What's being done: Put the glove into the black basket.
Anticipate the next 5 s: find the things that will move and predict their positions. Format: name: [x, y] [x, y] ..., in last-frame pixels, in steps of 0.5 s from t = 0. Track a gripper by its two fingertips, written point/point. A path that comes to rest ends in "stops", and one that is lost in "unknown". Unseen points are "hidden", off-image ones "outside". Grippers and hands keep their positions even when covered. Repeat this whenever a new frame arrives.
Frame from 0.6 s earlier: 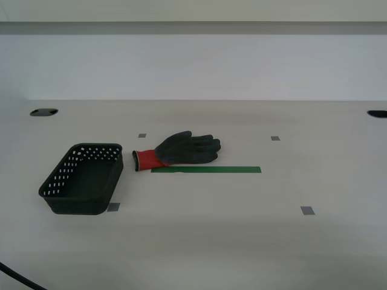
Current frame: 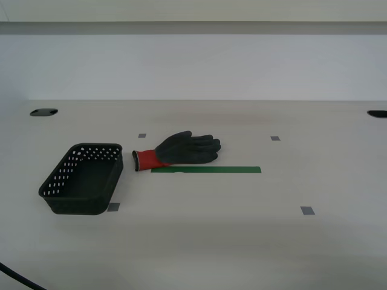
dark work glove with red cuff: [178, 151] [178, 151] [178, 151] [178, 151] [178, 151] [178, 151] [178, 151] [178, 151] [178, 151] [180, 151] [186, 144]
robot's left gripper: outside outside outside [113, 26]/[113, 26] [163, 71]/[163, 71] [188, 115]/[188, 115] [185, 134]/[189, 135] [171, 136]/[189, 140] [169, 153]/[188, 157] [180, 155]/[180, 155] [179, 142]/[180, 142]

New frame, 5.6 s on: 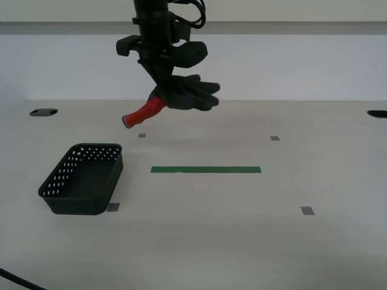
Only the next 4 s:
dark work glove with red cuff: [177, 98] [82, 112] [80, 141] [85, 165] [87, 171] stops
robot's left gripper: [165, 91]/[165, 91] [68, 110]/[69, 110] [71, 146]/[71, 146] [68, 148]/[87, 147] [83, 136]/[83, 136] [84, 133]/[85, 133] stops

